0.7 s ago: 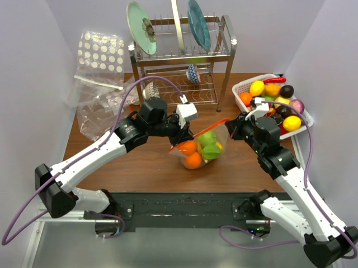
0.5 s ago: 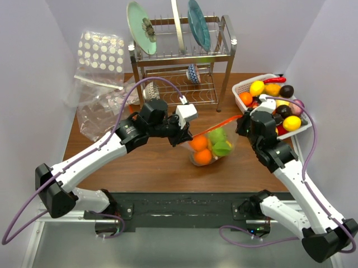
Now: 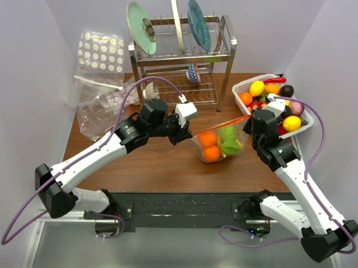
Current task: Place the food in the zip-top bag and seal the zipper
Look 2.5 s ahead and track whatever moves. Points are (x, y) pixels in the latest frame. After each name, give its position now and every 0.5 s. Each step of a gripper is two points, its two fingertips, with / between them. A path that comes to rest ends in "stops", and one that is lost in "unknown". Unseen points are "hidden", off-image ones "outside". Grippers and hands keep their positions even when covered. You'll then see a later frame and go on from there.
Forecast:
clear zip-top bag of toy food: (220, 140) (220, 136) (220, 135) (219, 141) (215, 163) (212, 179)
robot's left gripper: (191, 134)/(192, 135) (190, 121)/(191, 122) (187, 109)/(197, 115) (154, 105)/(174, 113) (129, 126)/(149, 131) (130, 126)/(150, 131)
robot's right gripper: (252, 118)/(252, 118) (251, 118)/(252, 119) (242, 114)/(260, 120) (246, 110)/(268, 118) (243, 128)/(264, 133) (243, 129)/(264, 133)

